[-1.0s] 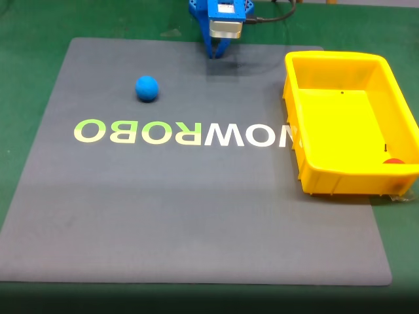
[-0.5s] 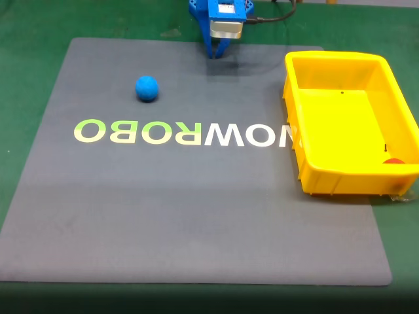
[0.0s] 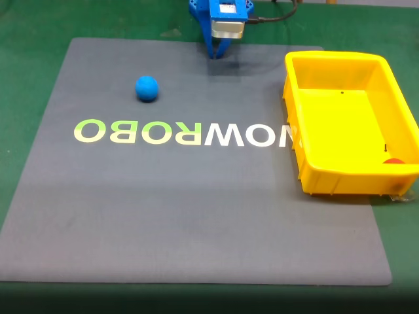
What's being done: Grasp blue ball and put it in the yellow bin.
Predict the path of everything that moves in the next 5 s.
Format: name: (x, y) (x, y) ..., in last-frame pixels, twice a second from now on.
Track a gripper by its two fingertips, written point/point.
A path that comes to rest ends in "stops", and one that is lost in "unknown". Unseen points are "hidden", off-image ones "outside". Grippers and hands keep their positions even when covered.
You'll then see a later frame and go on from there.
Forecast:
blue ball: (147, 88) (147, 88) (147, 88) (147, 88) (147, 88) (146, 86) (146, 82) (163, 73) (319, 37) (352, 30) (338, 96)
blue robot gripper: (211, 58)/(217, 58) (212, 59)/(244, 59) (198, 41)/(240, 43) (161, 59)/(205, 65) (135, 77)/(180, 85) (130, 84)/(169, 92) (132, 87)/(162, 93) (150, 82)/(175, 88) (312, 49)/(331, 41) (346, 44)/(363, 35) (346, 52)/(382, 31)

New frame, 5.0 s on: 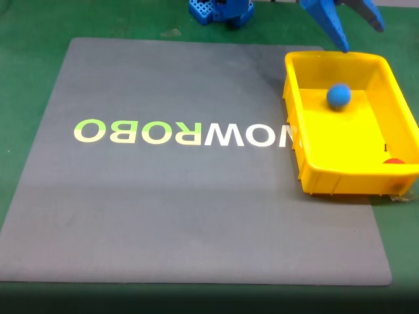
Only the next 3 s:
blue ball: (338, 96) (365, 104) stops
blue robot gripper: (346, 52)/(382, 31) (331, 55)/(374, 33) (228, 61)/(236, 60) (222, 60)/(229, 59) (215, 59)/(221, 59) stops

